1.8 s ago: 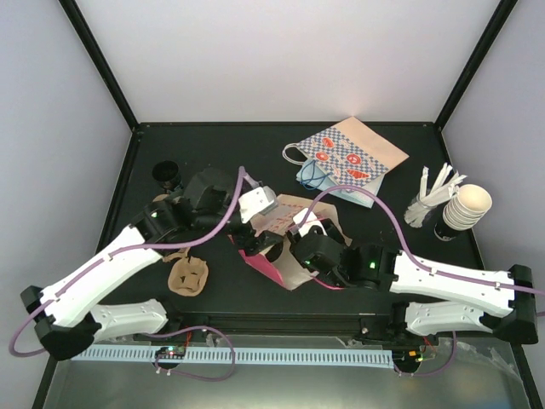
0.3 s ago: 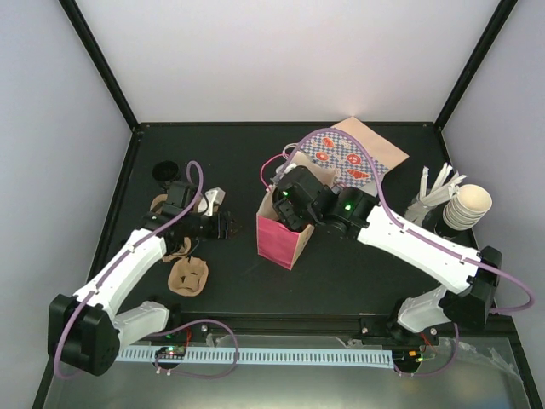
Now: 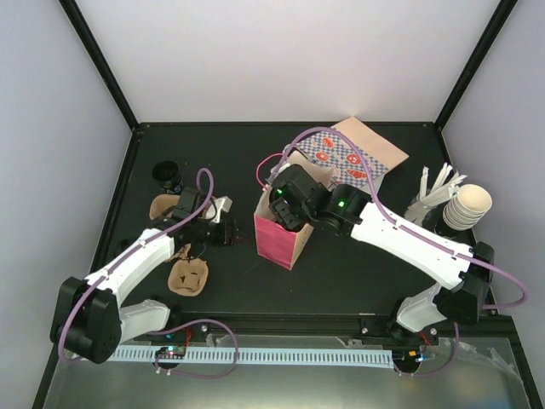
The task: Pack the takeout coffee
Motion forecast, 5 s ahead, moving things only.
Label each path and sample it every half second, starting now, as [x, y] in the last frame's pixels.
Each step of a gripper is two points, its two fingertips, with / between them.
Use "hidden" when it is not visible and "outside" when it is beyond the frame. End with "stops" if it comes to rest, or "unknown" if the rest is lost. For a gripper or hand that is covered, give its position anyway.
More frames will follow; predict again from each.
tan and pink paper bag: [292, 214] [291, 215] [292, 215] [293, 215] [296, 214] [304, 215] [307, 216] [305, 217] [301, 218] [296, 221] [287, 233]
robot's left gripper: [234, 238]/[248, 236] [245, 240]/[259, 239] [233, 229]/[245, 228] [250, 232]/[251, 232] [273, 241]/[274, 241] [288, 247]/[289, 247] [292, 242]/[293, 242] [291, 251]/[291, 251] [302, 259]/[305, 259] [264, 242]/[271, 243] [205, 196]/[217, 196]
robot's right gripper: [277, 206]/[298, 191] [276, 206]/[297, 190] [280, 206]/[301, 190] [287, 202]/[309, 188] [282, 204]/[304, 189] [285, 211]/[305, 195] [293, 211]/[314, 196] [291, 207]/[311, 193] [291, 212]/[310, 196] [297, 212]/[317, 195] [283, 240]/[297, 218]

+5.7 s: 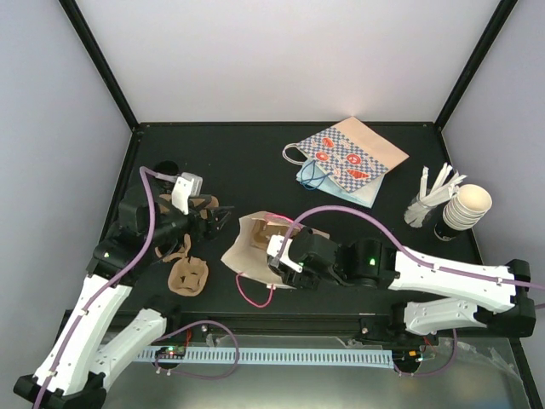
tan and pink paper bag: [274, 250] [288, 259] [293, 255] [293, 252] [292, 248] [292, 247] [291, 248] [291, 248] [291, 249] [291, 251] [288, 255]
robot's left gripper: [211, 197]/[234, 209] [220, 204]/[238, 226] [242, 224]/[254, 255] [217, 202]/[242, 223] [217, 196]/[241, 195] [233, 196]/[254, 191] [239, 202]/[258, 197] [242, 203]/[261, 198] [247, 208]/[264, 203] [256, 216]/[271, 211] [262, 217]/[274, 212]
robot's right gripper: [283, 271]/[292, 245] [288, 282]/[295, 255] [290, 278]/[297, 251] [286, 274]/[294, 247] [285, 267]/[294, 241] [279, 264]/[287, 239] [274, 264]/[280, 239] [273, 264]/[279, 239] [272, 265]/[277, 240] [272, 268]/[275, 244] [271, 272]/[273, 248]

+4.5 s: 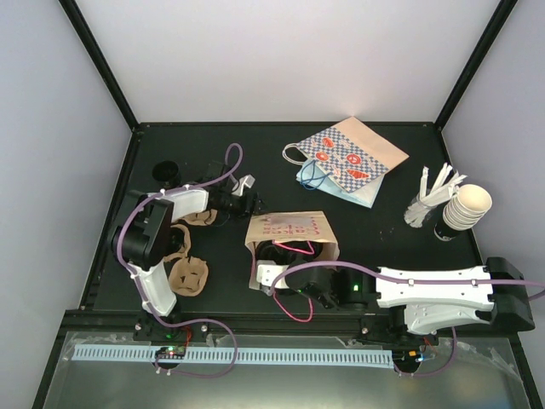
tan and pink paper bag: [291, 251] [288, 255] [284, 260] [282, 260] [287, 255] [292, 256] [292, 256] [293, 257] stops
robot's left gripper: [256, 216]/[271, 211] [262, 217]/[274, 212] [262, 219]/[274, 214] [262, 221]/[273, 217] [256, 216]/[272, 210] [251, 209]/[268, 204] [257, 208]/[272, 200] [271, 211]/[283, 204] [277, 214]/[285, 206] [275, 221]/[283, 213] [275, 221]/[282, 214]

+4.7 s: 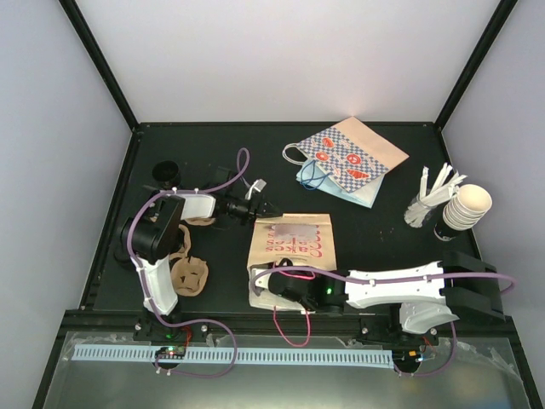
tan and pink paper bag: [292, 262] [294, 259] [294, 258] [292, 258] [293, 257] [293, 255] [292, 253] [291, 246] [291, 234] [291, 220] [293, 221]
robot's left gripper: [275, 222]/[282, 215] [275, 221]/[282, 214] [274, 223]/[281, 217] [273, 222]/[279, 217] [273, 223]/[278, 217] [272, 224]/[278, 219] [271, 227]/[277, 220] [260, 228]/[269, 219] [245, 221]/[256, 212] [237, 217]/[250, 209] [235, 211]/[248, 204]
robot's right gripper: [275, 268]/[277, 246] [273, 261]/[277, 239] [272, 259]/[276, 237] [271, 258]/[273, 237] [273, 257]/[273, 236] [273, 257]/[272, 236] [272, 256]/[271, 234] [271, 254]/[270, 230] [270, 242]/[270, 219] [271, 240]/[272, 217] [275, 243]/[274, 220]

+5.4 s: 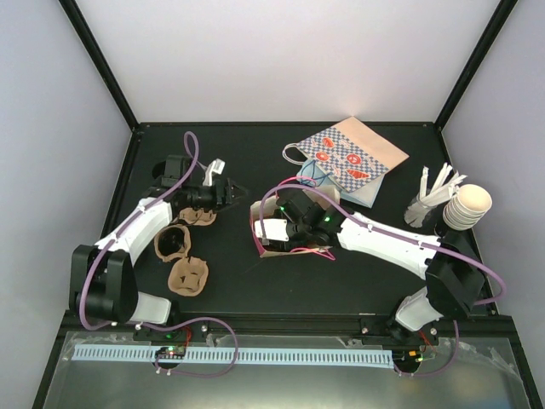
robot's left gripper: [237, 201]/[249, 194] [237, 198]/[249, 191] [237, 198]/[249, 191] [235, 196]/[247, 190] [233, 196]/[246, 190] [232, 196]/[245, 190] [228, 194]/[242, 189] [226, 195]/[241, 190] [227, 190]/[240, 188] [226, 189]/[239, 190] [221, 188]/[235, 193]
robot's right gripper: [277, 245]/[276, 221] [277, 241]/[275, 218] [272, 240]/[270, 218] [269, 241]/[266, 221] [270, 245]/[267, 224] [269, 243]/[267, 222] [270, 246]/[268, 224] [277, 252]/[275, 221] [281, 250]/[279, 217] [279, 235]/[282, 200] [294, 219]/[309, 183]

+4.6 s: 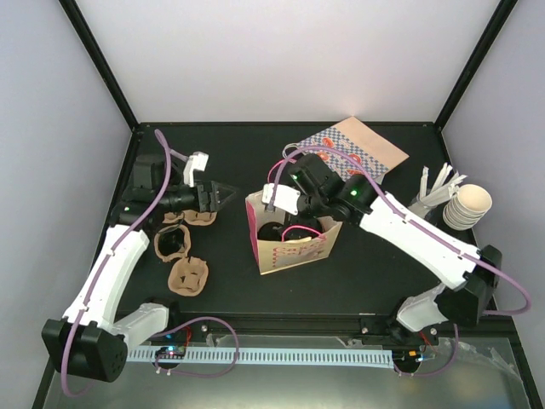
robot's left gripper: [225, 189]/[238, 192] [219, 188]/[234, 194] [219, 188]/[234, 194] [220, 186]/[236, 194] [222, 184]/[236, 193] [221, 181]/[236, 190] [214, 200]/[230, 213] [214, 219]/[233, 225] [226, 206]/[248, 211] [239, 184]/[261, 198] [243, 177]/[265, 193]
robot's right gripper: [280, 230]/[287, 194] [300, 222]/[315, 187] [314, 202]/[338, 170] [327, 170]/[357, 143] [333, 165]/[361, 141] [340, 173]/[375, 150] [340, 182]/[379, 167] [327, 207]/[350, 200] [326, 192]/[338, 189] [334, 186]/[334, 186] [333, 172]/[346, 170]

